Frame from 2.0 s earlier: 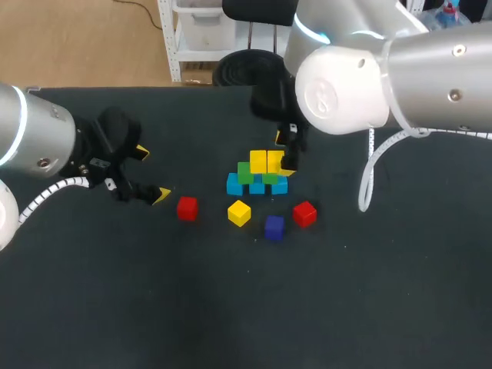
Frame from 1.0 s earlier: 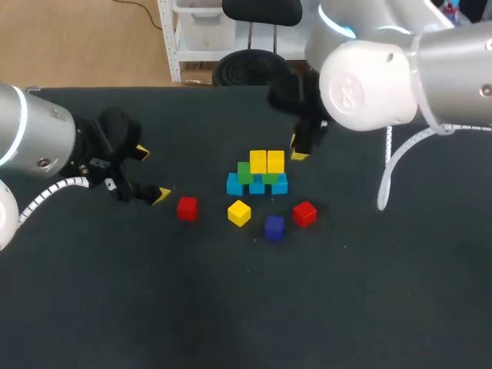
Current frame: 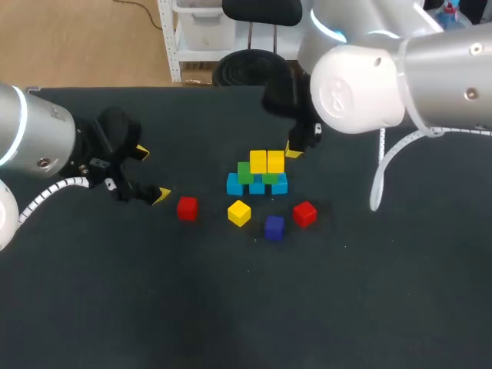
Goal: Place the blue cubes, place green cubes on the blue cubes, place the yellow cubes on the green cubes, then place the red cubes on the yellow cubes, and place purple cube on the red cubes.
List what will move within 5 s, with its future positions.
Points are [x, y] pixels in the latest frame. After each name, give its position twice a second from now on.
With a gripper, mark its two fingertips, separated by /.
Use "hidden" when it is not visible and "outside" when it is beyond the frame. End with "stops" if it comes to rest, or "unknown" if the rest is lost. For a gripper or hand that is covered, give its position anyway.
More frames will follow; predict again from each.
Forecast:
robot's left gripper: [145, 156]/[164, 193] [145, 156]/[164, 193] [145, 156]/[164, 193] [145, 156]/[164, 193] [145, 156]/[164, 193] [145, 156]/[164, 193] [145, 156]/[164, 193] [145, 156]/[164, 193] [156, 158]/[164, 200] [198, 165]/[186, 211] [234, 178]/[213, 220]
robot's right gripper: [292, 155]/[292, 154] [290, 155]/[290, 155] [291, 156]/[291, 155] [304, 152]/[304, 151] [339, 160]/[337, 140] [365, 167]/[364, 127] [391, 185]/[385, 143] [398, 187]/[391, 145] stops

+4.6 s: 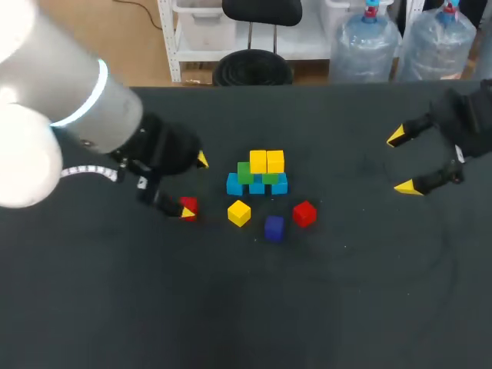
robot's left gripper: [205, 167]/[191, 212] [237, 181]/[215, 223] [238, 191]/[223, 220] [247, 190]/[227, 221] [248, 192]/[228, 222] [244, 194]/[224, 223] [243, 197]/[224, 225] [240, 200]/[222, 226] [235, 205]/[224, 222] [238, 203]/[226, 222] [247, 202]/[233, 223]

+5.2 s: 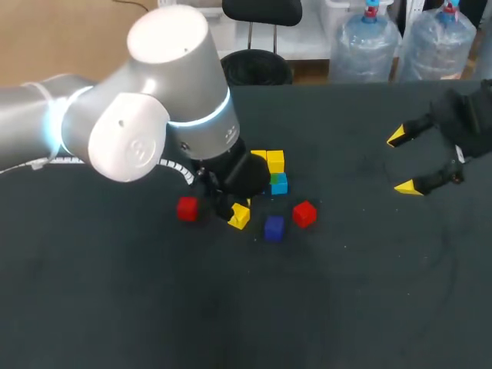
yellow cube: [239, 216] [229, 204] [218, 193] [208, 181] [214, 168] [220, 161] [228, 157] [235, 157] [238, 157] [240, 158] [242, 160]
robot's left gripper: [245, 203]/[235, 219] [239, 205]/[231, 217] [226, 187]/[222, 201] [207, 171]/[205, 184] [211, 156]/[212, 169] [219, 149]/[220, 163] [226, 146]/[227, 159] [233, 146]/[234, 159] [237, 147]/[237, 160] [239, 147]/[239, 160] [241, 149]/[240, 162]

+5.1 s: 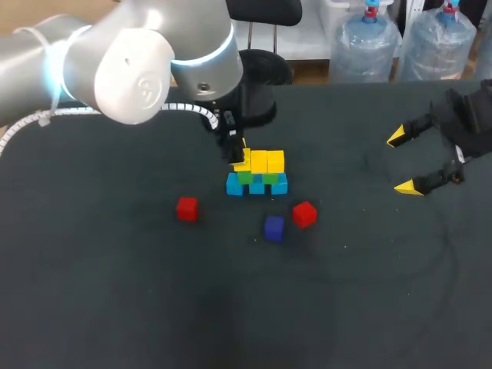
robot's left gripper: [241, 149]/[240, 162] [240, 150]/[240, 163] [240, 150]/[239, 163] [240, 150]/[240, 163] [240, 152]/[240, 164] [240, 152]/[240, 164] [240, 151]/[239, 166] [240, 151]/[240, 163] [241, 150]/[240, 163] [241, 147]/[240, 164] [232, 125]/[232, 163]

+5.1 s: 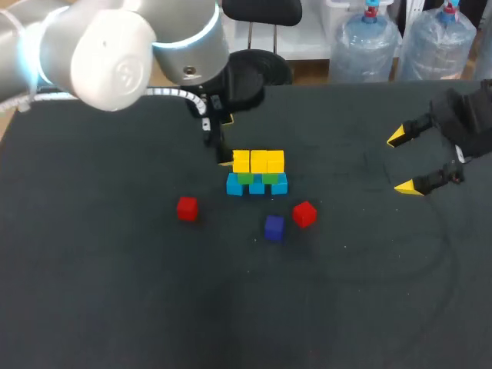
robot's left gripper: [228, 122]/[229, 161] [194, 130]/[203, 170] [167, 134]/[185, 174] [159, 135]/[183, 175] [152, 143]/[172, 184] [148, 144]/[168, 186] [174, 152]/[174, 197] [185, 167]/[178, 208] [186, 182]/[179, 222] [193, 187]/[184, 227] [194, 185]/[184, 223]

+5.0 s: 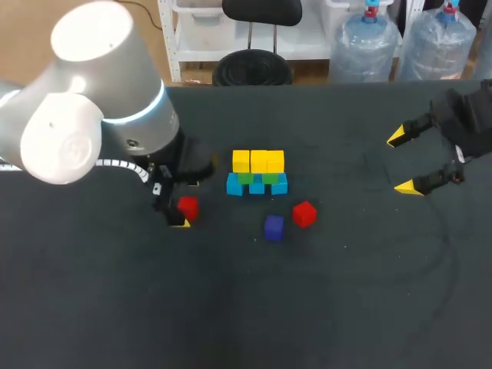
red cube: [188, 208] [188, 208] [187, 208] [189, 185] [190, 151] [209, 143] [231, 142] [243, 144] [249, 144] [251, 146] [252, 148]
robot's left gripper: [194, 185]/[184, 223] [191, 191]/[184, 220] [188, 198]/[185, 211] [190, 177]/[188, 191] [189, 136]/[188, 150] [207, 126]/[207, 140] [230, 131]/[230, 144] [242, 134]/[242, 147] [247, 134]/[247, 147] [249, 137]/[250, 150] [251, 138]/[251, 150]

